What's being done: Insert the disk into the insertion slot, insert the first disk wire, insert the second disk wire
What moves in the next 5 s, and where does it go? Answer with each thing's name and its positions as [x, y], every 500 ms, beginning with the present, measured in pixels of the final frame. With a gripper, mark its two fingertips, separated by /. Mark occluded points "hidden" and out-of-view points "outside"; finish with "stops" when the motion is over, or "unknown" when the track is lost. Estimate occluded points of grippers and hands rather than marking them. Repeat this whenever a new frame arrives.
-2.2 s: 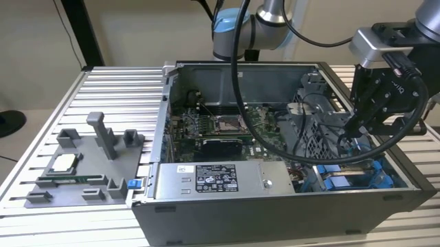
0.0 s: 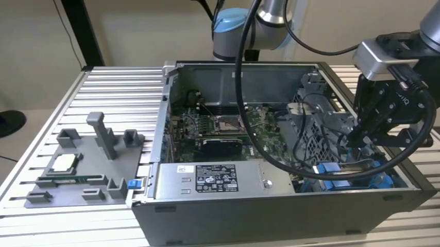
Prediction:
gripper: [357, 142]/[357, 142] [357, 142]/[357, 142] [357, 142]/[357, 142] [357, 142]/[357, 142] [357, 142]/[357, 142] [357, 144]/[357, 144] [357, 147]/[357, 147] [358, 149]/[358, 149] [362, 151]/[362, 151] [364, 153]/[364, 153] [364, 155]/[364, 155]

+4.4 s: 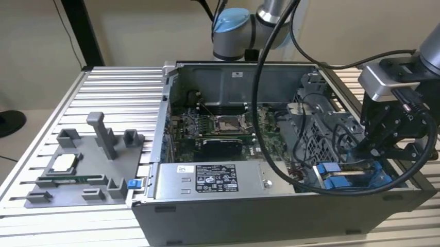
gripper: [365, 152]/[365, 152] [364, 155]/[364, 155] [364, 157]/[364, 157] [364, 157]/[364, 157] [364, 158]/[364, 158] [364, 159]/[364, 159] [364, 159]/[364, 159] [364, 159]/[364, 159] [364, 160]/[364, 160] [362, 161]/[362, 161] [358, 151]/[370, 171]

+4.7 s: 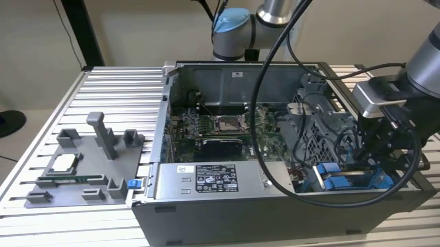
gripper: [362, 162]/[362, 162] [354, 138]/[380, 180] [358, 131]/[386, 173] [362, 126]/[390, 168] [363, 124]/[392, 167] [363, 124]/[392, 166] [365, 124]/[395, 166] [369, 124]/[399, 166] [373, 123]/[404, 166] [377, 123]/[408, 165] [379, 123]/[409, 165]

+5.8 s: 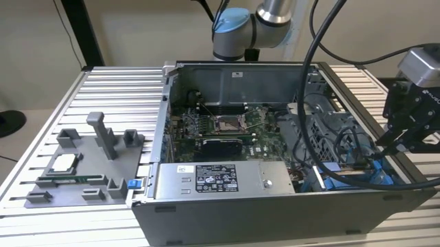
gripper: [376, 123]/[407, 165] [375, 123]/[406, 165] [375, 123]/[406, 165] [376, 124]/[406, 166] [376, 126]/[406, 168] [374, 128]/[404, 170] [373, 127]/[401, 169] stops

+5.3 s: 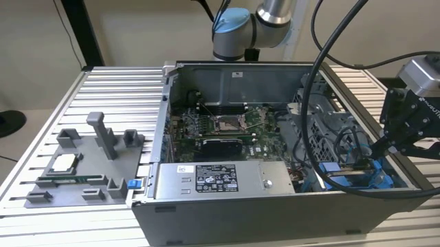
gripper: [371, 126]/[399, 169] [379, 150]/[379, 150] [379, 150]/[379, 150] [379, 150]/[379, 150] [379, 150]/[379, 150] [381, 148]/[381, 148] [384, 143]/[384, 143] [386, 138]/[386, 138] [386, 135]/[386, 135] [381, 135]/[381, 135] [373, 136]/[373, 136]

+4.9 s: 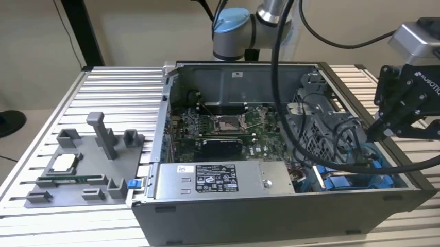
gripper: [374, 135]/[374, 135] [367, 136]/[367, 136] [359, 137]/[359, 137] [357, 137]/[357, 137] [354, 138]/[354, 138] [352, 141]/[352, 141] stops

